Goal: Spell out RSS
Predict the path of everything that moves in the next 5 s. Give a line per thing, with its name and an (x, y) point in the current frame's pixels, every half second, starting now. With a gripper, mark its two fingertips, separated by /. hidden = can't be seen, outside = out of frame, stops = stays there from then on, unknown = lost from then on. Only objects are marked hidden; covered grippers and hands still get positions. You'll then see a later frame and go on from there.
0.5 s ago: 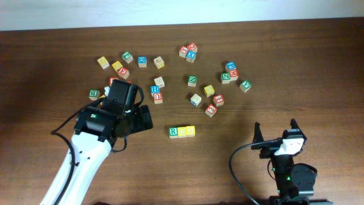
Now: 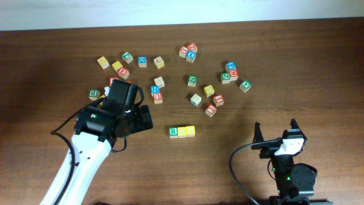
robot's left gripper: (116, 126)/(145, 118) (116, 126)/(145, 118) (117, 124)/(146, 117) (108, 117)/(138, 115) (108, 149)/(134, 146) (105, 139)/(133, 141) (102, 131)/(131, 132) (89, 130)/(120, 127) stops

